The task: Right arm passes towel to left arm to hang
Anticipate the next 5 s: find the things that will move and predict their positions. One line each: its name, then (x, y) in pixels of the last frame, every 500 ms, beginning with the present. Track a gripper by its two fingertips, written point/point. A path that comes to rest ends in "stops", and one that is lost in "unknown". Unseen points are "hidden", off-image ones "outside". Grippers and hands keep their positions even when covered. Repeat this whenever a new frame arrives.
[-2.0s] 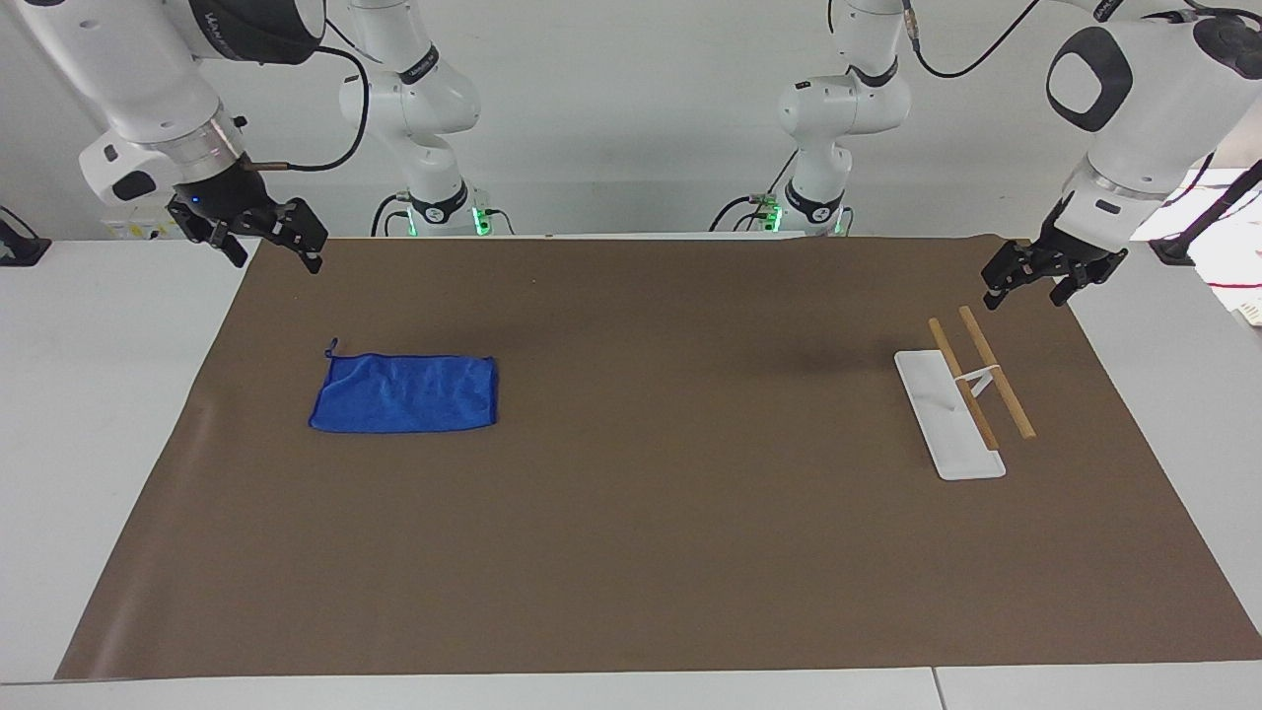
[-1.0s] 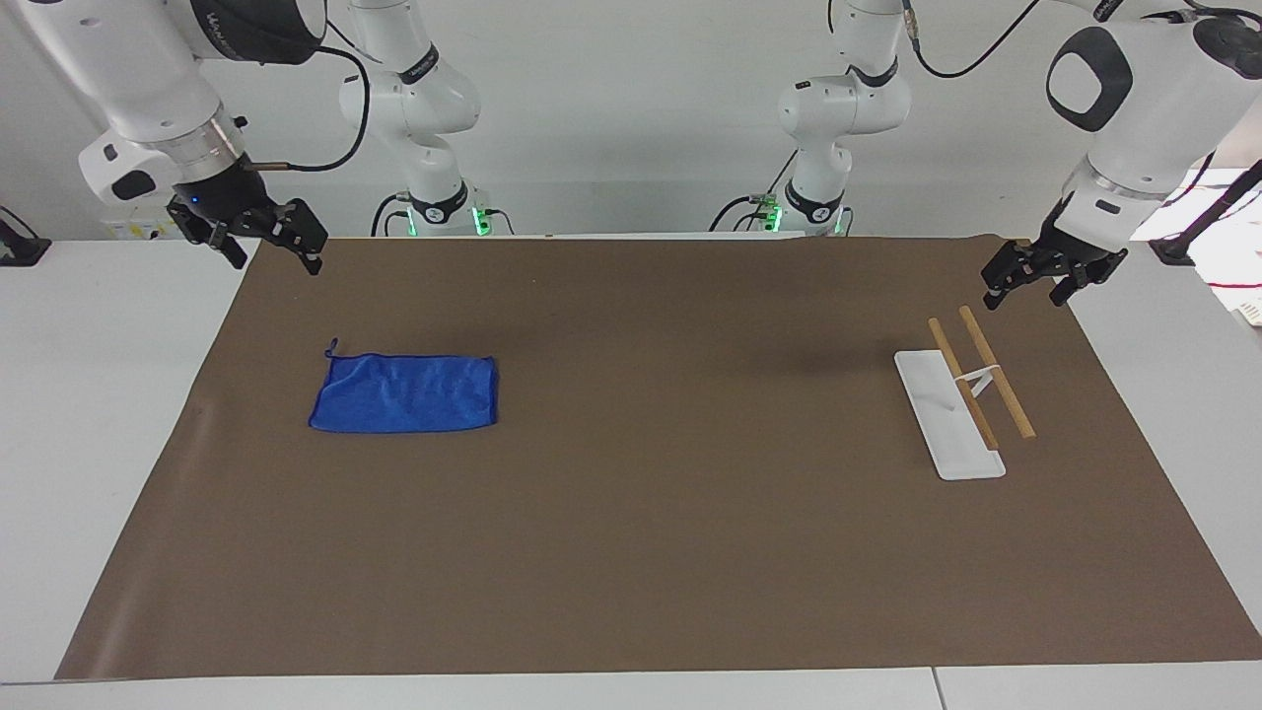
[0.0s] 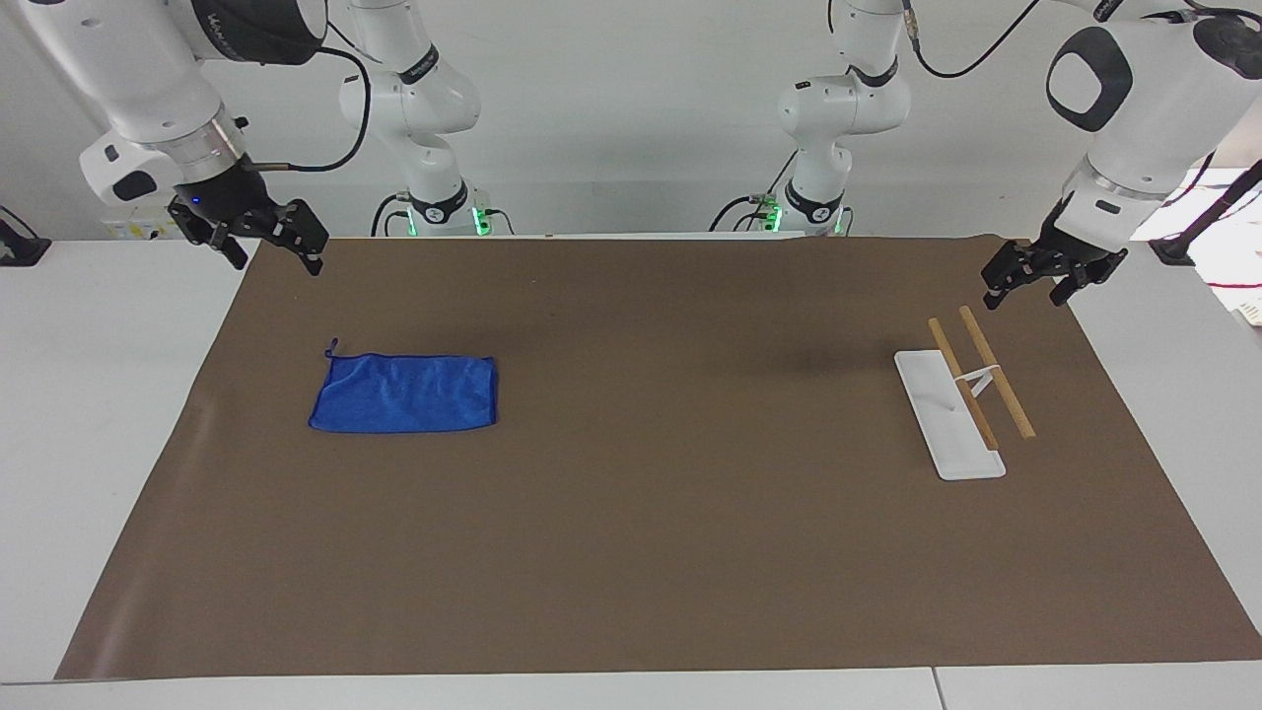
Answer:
blue towel: (404, 392) (404, 392) (404, 392) (404, 392) (404, 392) (404, 392) (404, 392) (408, 392) (402, 374) (492, 352) (666, 360)
robot's right gripper: (245, 264)/(315, 270) (249, 283)/(318, 289) (291, 335)/(355, 339) (341, 386)/(396, 388) (357, 388)/(409, 390) (364, 385)/(415, 383) (372, 389)/(412, 387) (385, 390)/(401, 389) (382, 363)/(386, 363) (474, 321)/(478, 321) (661, 330)/(664, 331)

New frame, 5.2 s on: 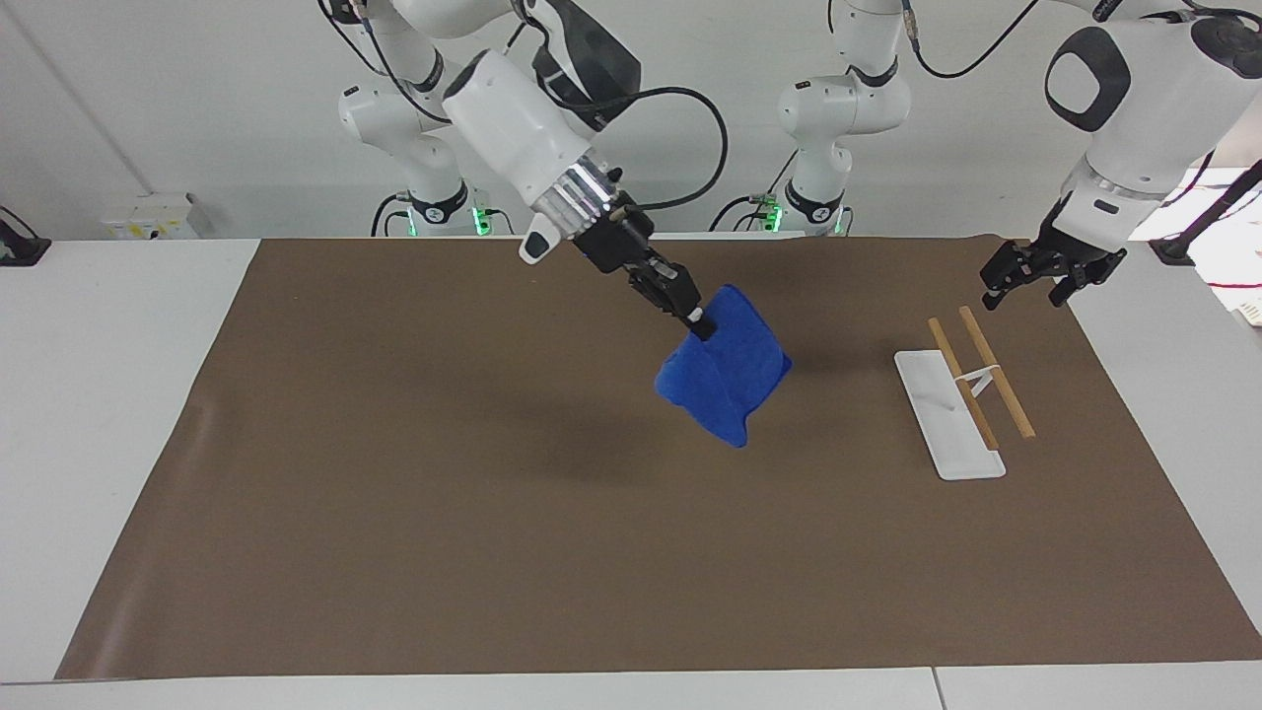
blue towel: (724, 365) (791, 352) (801, 343) (801, 343) (801, 342) (800, 359) (816, 391) (905, 383) (957, 377) (992, 377) (993, 380)
robot's left gripper: (992, 305)/(1054, 301) (941, 314)/(991, 301) (911, 344)/(915, 312) (838, 364)/(829, 323) (839, 365)/(836, 353) (851, 364)/(850, 362) (882, 369)/(882, 368) (957, 361)/(957, 359) (1039, 353)/(1038, 351) (1058, 344)/(1057, 342) (1071, 349)/(1070, 348)
robot's right gripper: (708, 334)/(711, 335) (777, 324)/(779, 325) (786, 317)/(788, 318) (789, 314)/(791, 315) (789, 315)/(791, 316) (784, 323)/(786, 324) (708, 373)/(738, 370) (573, 430)/(625, 421) (446, 424)/(507, 424) (327, 371)/(393, 376) (255, 271)/(325, 280)

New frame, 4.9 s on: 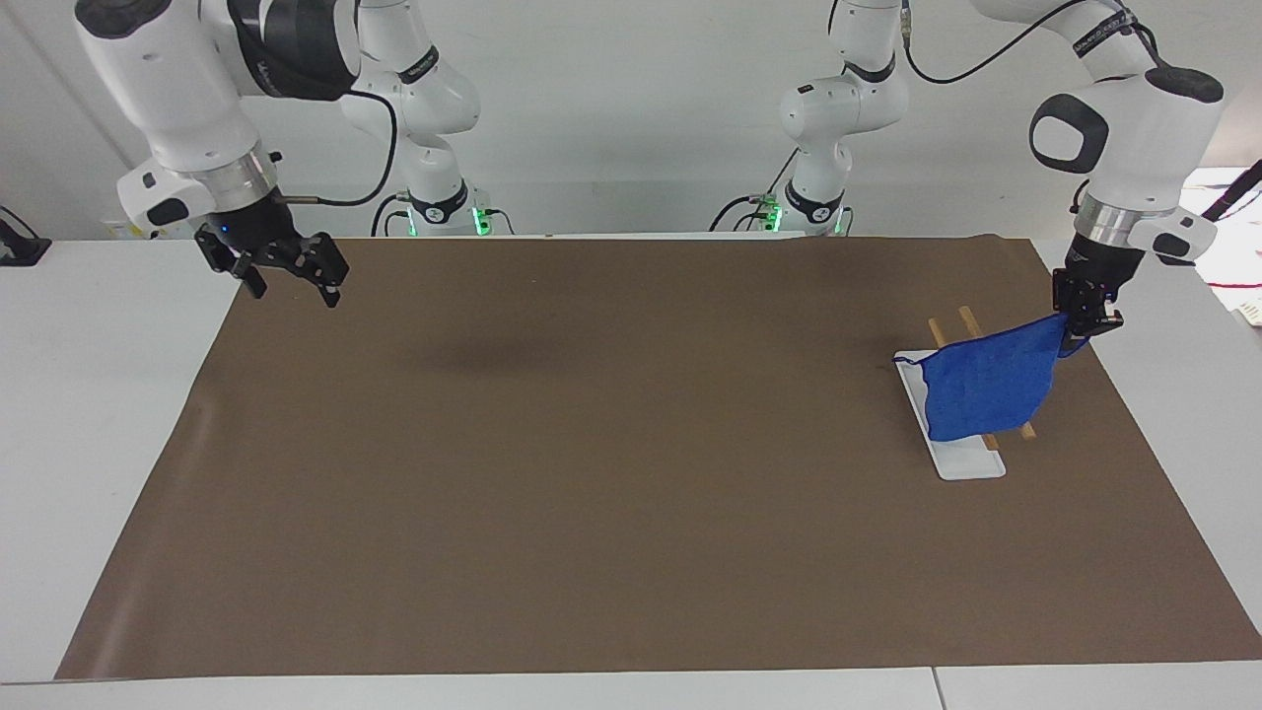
robot's left gripper: (1067, 347)/(1066, 345) (1073, 357)/(1071, 355) (1066, 352)/(1065, 351) (1062, 357)/(1059, 353) (1092, 371)/(1070, 337) (1064, 375)/(1062, 337) (1004, 368)/(1039, 340) (986, 346)/(1034, 325) (963, 325)/(1019, 313) (960, 313)/(1018, 304) (961, 309)/(1022, 304)
robot's right gripper: (264, 294)/(332, 302) (256, 257)/(325, 267) stops

